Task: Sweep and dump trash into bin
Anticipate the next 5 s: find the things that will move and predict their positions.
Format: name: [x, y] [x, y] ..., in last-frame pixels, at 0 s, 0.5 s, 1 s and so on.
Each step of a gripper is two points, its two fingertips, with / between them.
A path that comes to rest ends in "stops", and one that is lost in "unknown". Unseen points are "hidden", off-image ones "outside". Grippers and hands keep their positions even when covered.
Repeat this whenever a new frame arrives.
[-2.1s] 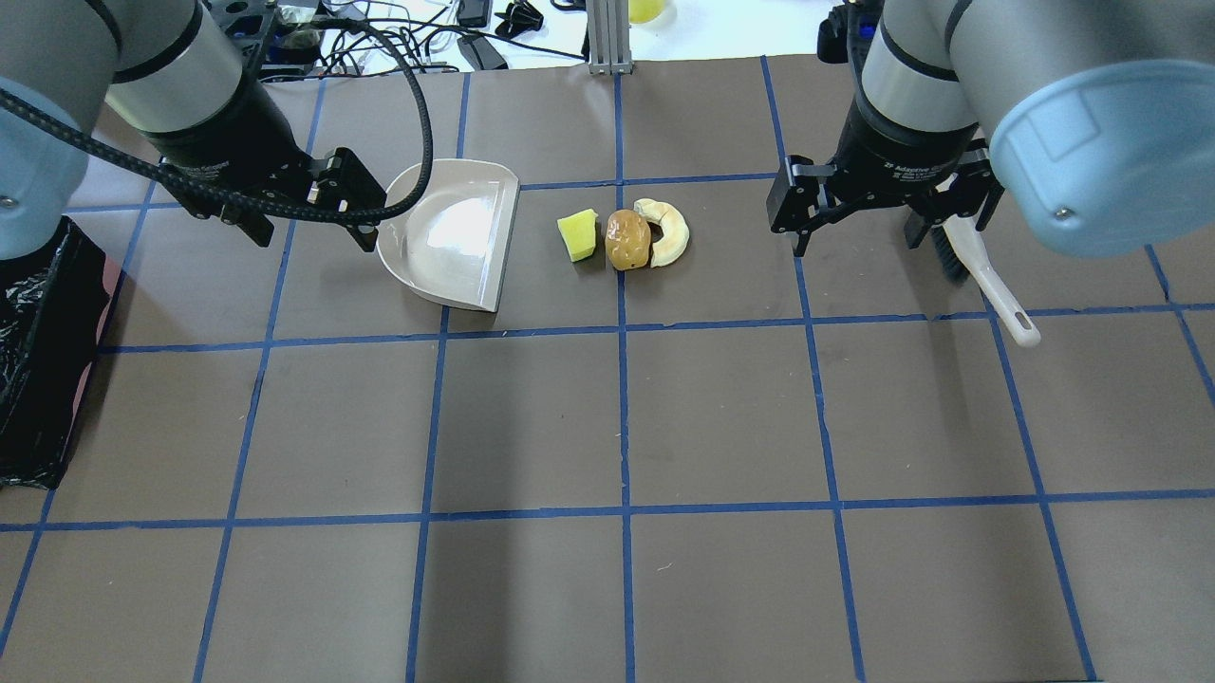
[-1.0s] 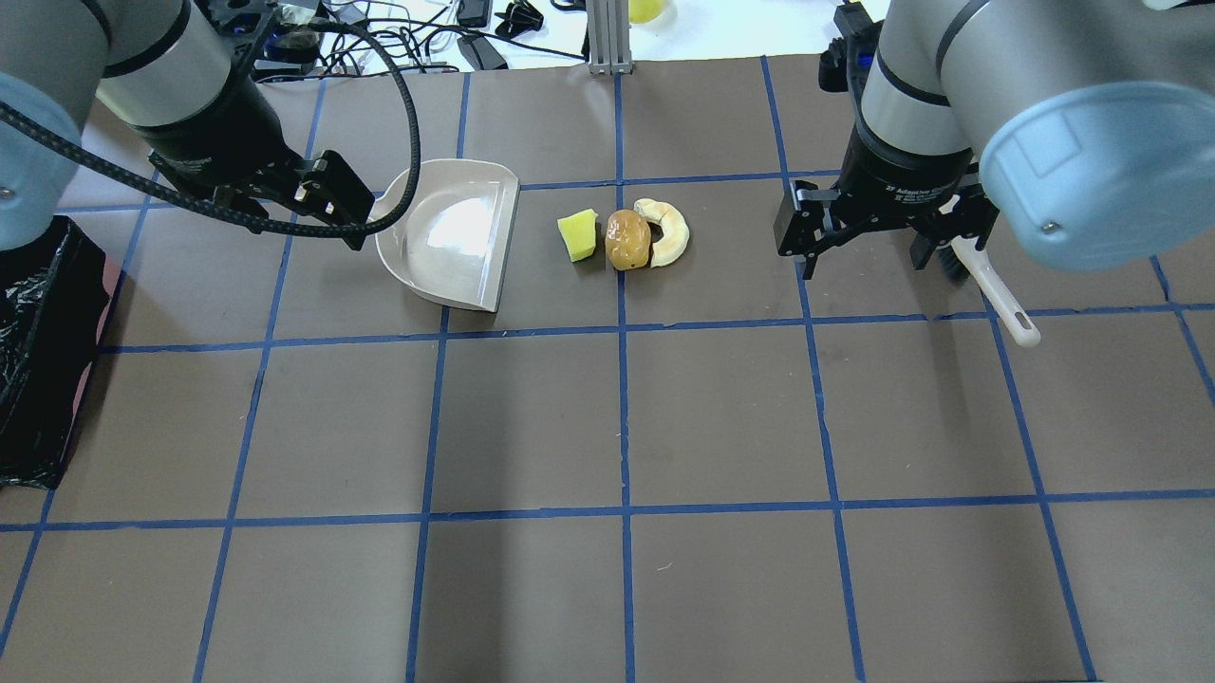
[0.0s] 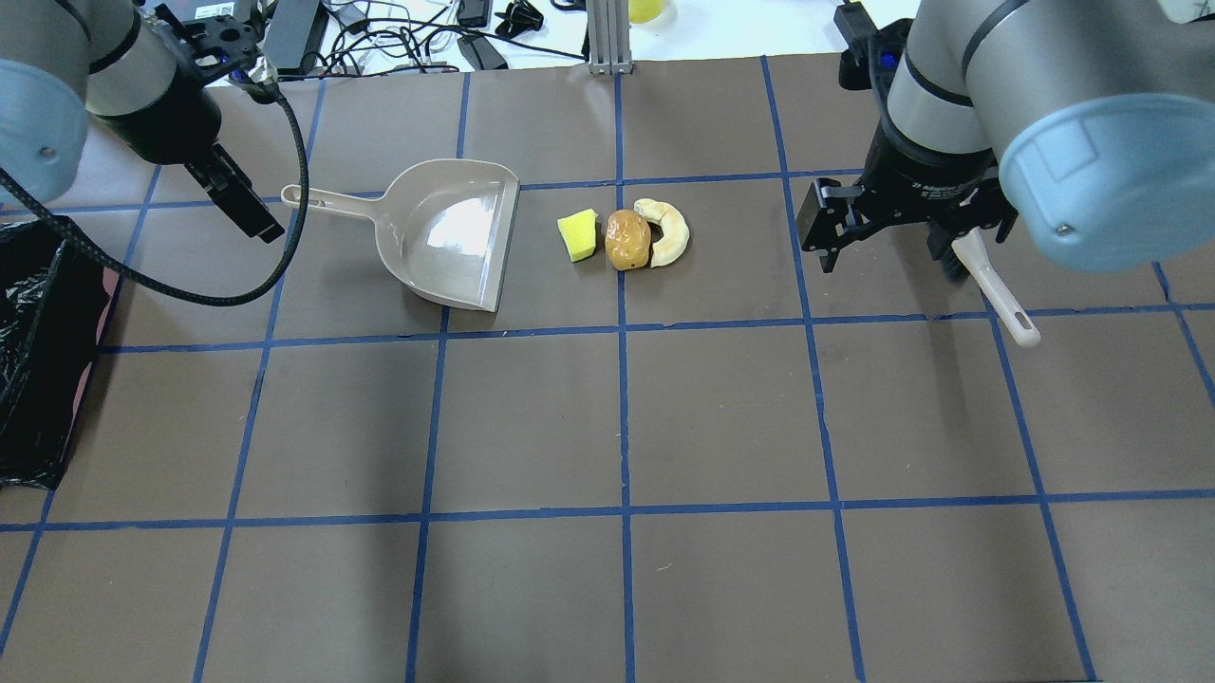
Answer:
white brush with black bristles: [972, 252] [972, 252] [972, 252] [972, 252] [972, 252] [971, 252] [969, 252] [967, 252] [964, 239] [897, 232] [822, 235]
robot's left gripper: [248, 177]/[279, 236] [297, 172]/[297, 229] [317, 170]/[309, 223] [324, 170]/[316, 221] [330, 180]/[323, 229] [330, 186]/[324, 235] [323, 193]/[318, 239] [326, 200]/[322, 230] stops
robot's right gripper: [843, 258]/[942, 246] [937, 250]/[1030, 233] [996, 253]/[1079, 234] [977, 268]/[1048, 248] [972, 299]/[1037, 279] [983, 316]/[1046, 296] [990, 315]/[1029, 304] [995, 313]/[1013, 307] [986, 298]/[1005, 293] [902, 285]/[922, 283] [802, 299]/[823, 298]

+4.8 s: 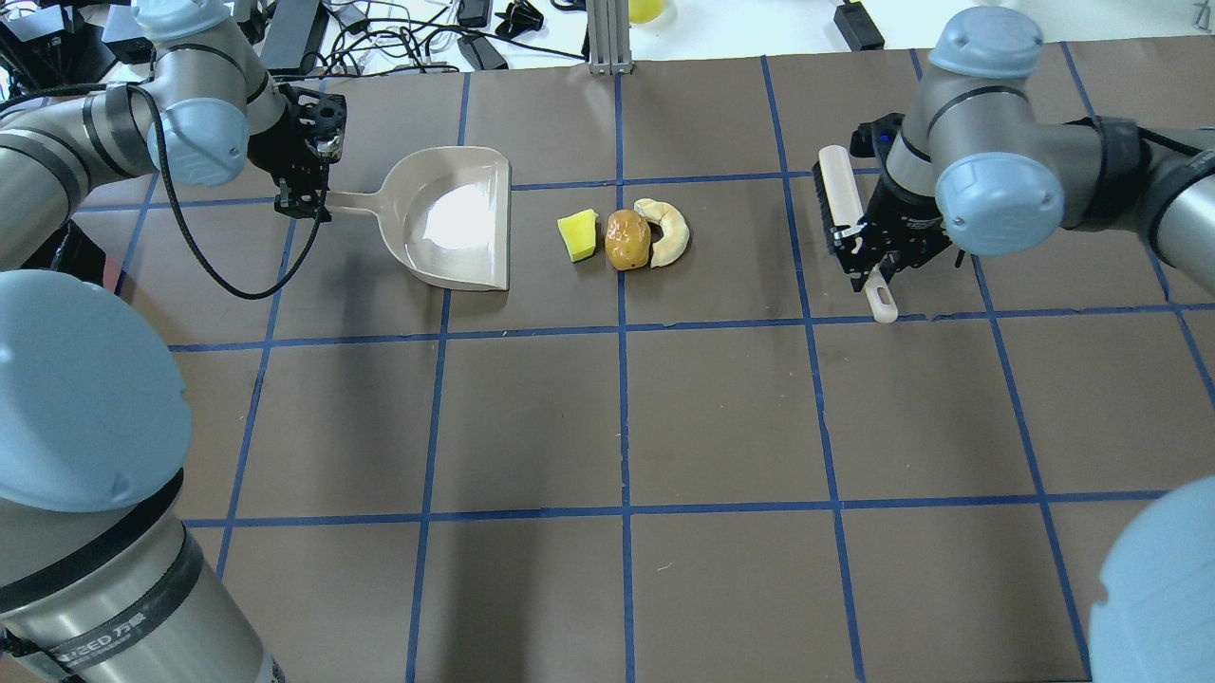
white brush with black bristles: [852, 228] [765, 248] [700, 259] [671, 254] [618, 253] [560, 259] [507, 271] [465, 278] [445, 278] [512, 245] [688, 207]
yellow sponge piece: [577, 233] [577, 233] [577, 233] [569, 234] [536, 238] [499, 239] [451, 244] hidden hidden [416, 205] [389, 193]
brown potato-like lump: [628, 239] [628, 239] [627, 239] [614, 239] [576, 239] [533, 239] hidden hidden hidden [425, 231] [399, 219]
pale curved pastry piece: [664, 231] [664, 231] [658, 231] [640, 230] [601, 231] hidden hidden hidden hidden [461, 241] [437, 229]
robot's right gripper: [835, 291]/[856, 290] [751, 315]/[771, 314] [691, 322]/[711, 321] [674, 314]/[694, 314] [627, 312]/[647, 313] [560, 319]/[579, 321] [476, 334]/[495, 338] [418, 339]/[438, 345] [438, 331]/[458, 336] [544, 292]/[564, 296] [698, 264]/[719, 265]

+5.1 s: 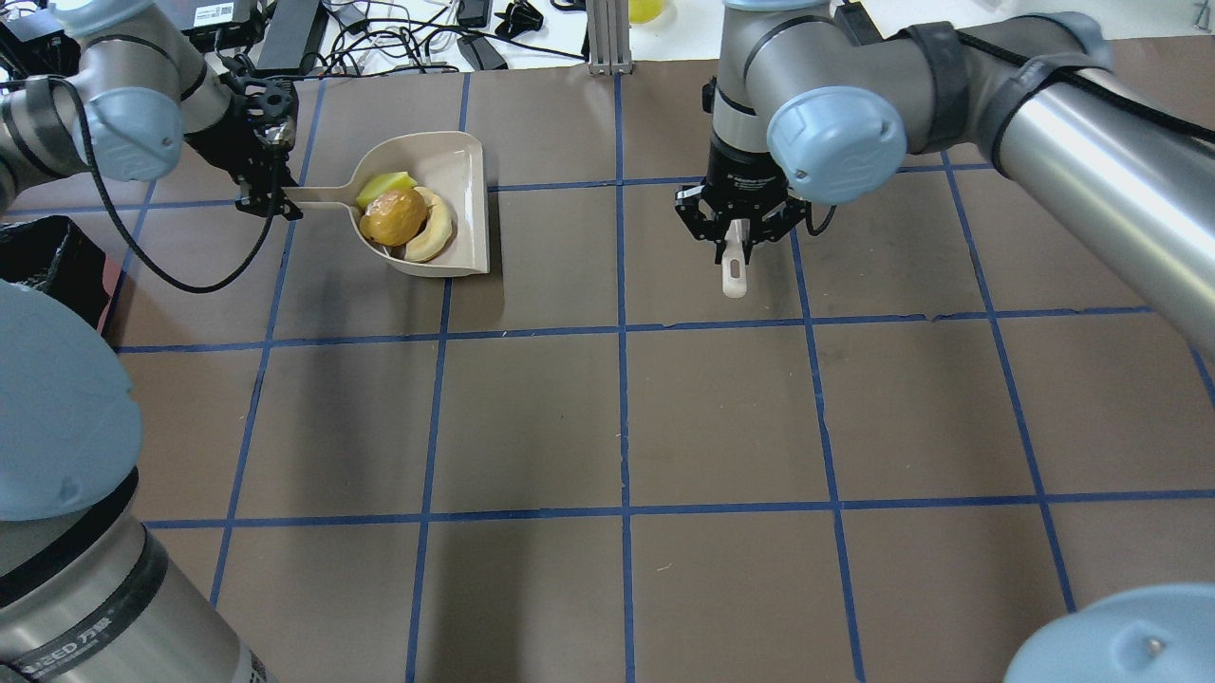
beige dustpan: [406, 203] [291, 208] [95, 230] [15, 243] hidden hidden hidden hidden hidden hidden [0, 250]
white brush with black bristles: [727, 199] [851, 189] [892, 191] [939, 209] [957, 224] [961, 235] [964, 246] stops
yellow sponge piece: [383, 190] [282, 193] [82, 209] hidden hidden hidden hidden hidden hidden hidden hidden
brown potato-like lump: [393, 216] [274, 223] [64, 247] hidden hidden hidden hidden hidden hidden [4, 359] [4, 359]
pale curved pastry piece: [431, 226] [321, 231] [120, 255] hidden hidden hidden hidden hidden hidden hidden hidden
robot's left gripper: [297, 201]/[296, 220] [185, 202]/[181, 223] outside outside outside outside outside outside outside outside outside
robot's right gripper: [721, 259]/[742, 260] [849, 247]/[870, 247] [902, 251]/[922, 250] [951, 264]/[972, 262] [975, 283]/[996, 282] [976, 293]/[996, 292] [967, 294]/[1004, 292] [960, 286]/[1022, 282] [974, 249]/[1051, 243] [984, 228]/[1064, 222] [982, 213]/[1066, 206]

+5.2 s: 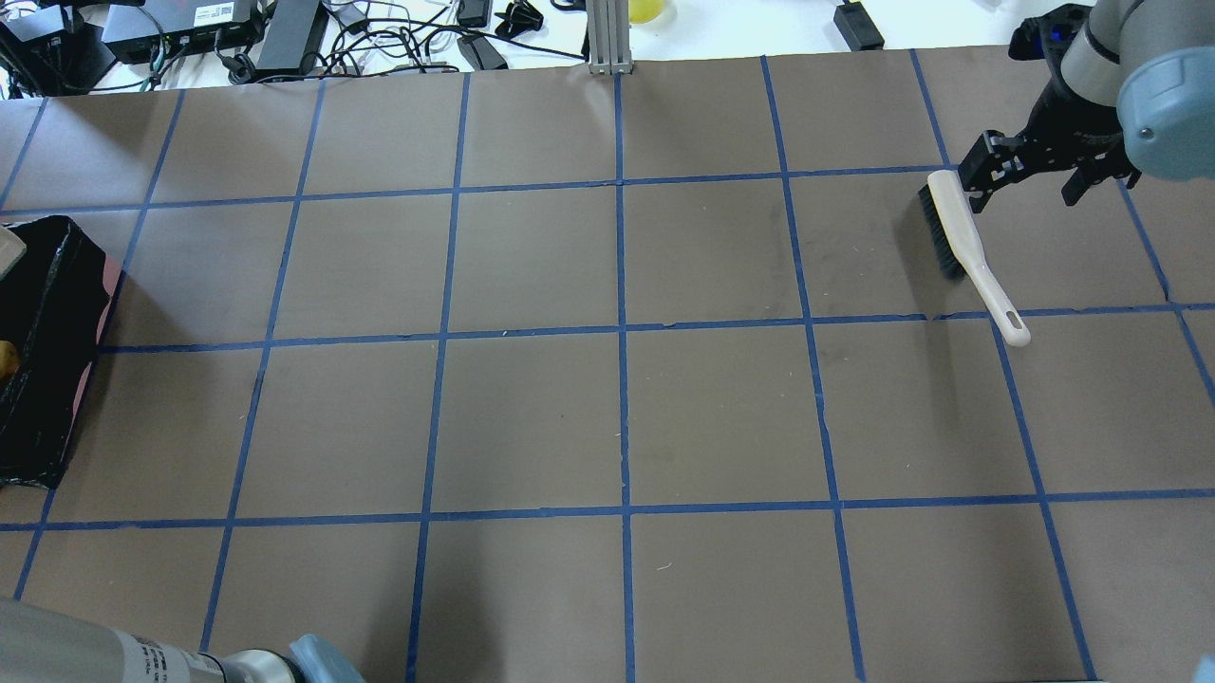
beige dustpan: [0, 250] [0, 231] [102, 195] [243, 186] [342, 191] [390, 215] [406, 225] [413, 230] [422, 229] stops
robot's left gripper: outside outside outside [135, 151]/[128, 174] [255, 175]/[252, 196] [289, 189]/[284, 209] [303, 196]/[298, 215] [309, 203]/[304, 222] [318, 205]/[313, 224] [327, 205]/[323, 225] [327, 192]/[318, 233]
robot's right gripper: [967, 204]/[1056, 199] [899, 198]/[997, 189] [845, 221]/[944, 209] [836, 236]/[934, 223] [838, 245]/[937, 232] [843, 243]/[945, 230] stops

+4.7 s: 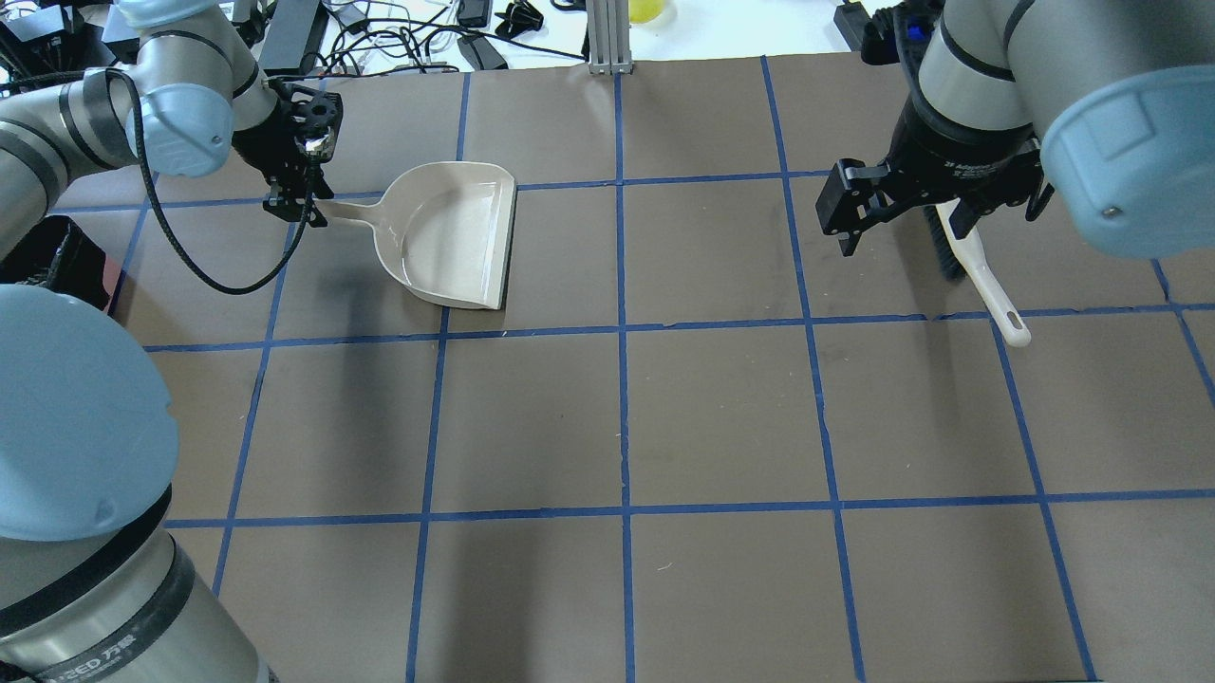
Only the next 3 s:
robot's left gripper: [327, 203]/[322, 227] [327, 180]/[318, 231] [356, 148]/[367, 202] [329, 137]/[360, 190] [280, 138]/[340, 182] [247, 185]/[332, 208] [229, 234]/[328, 240]

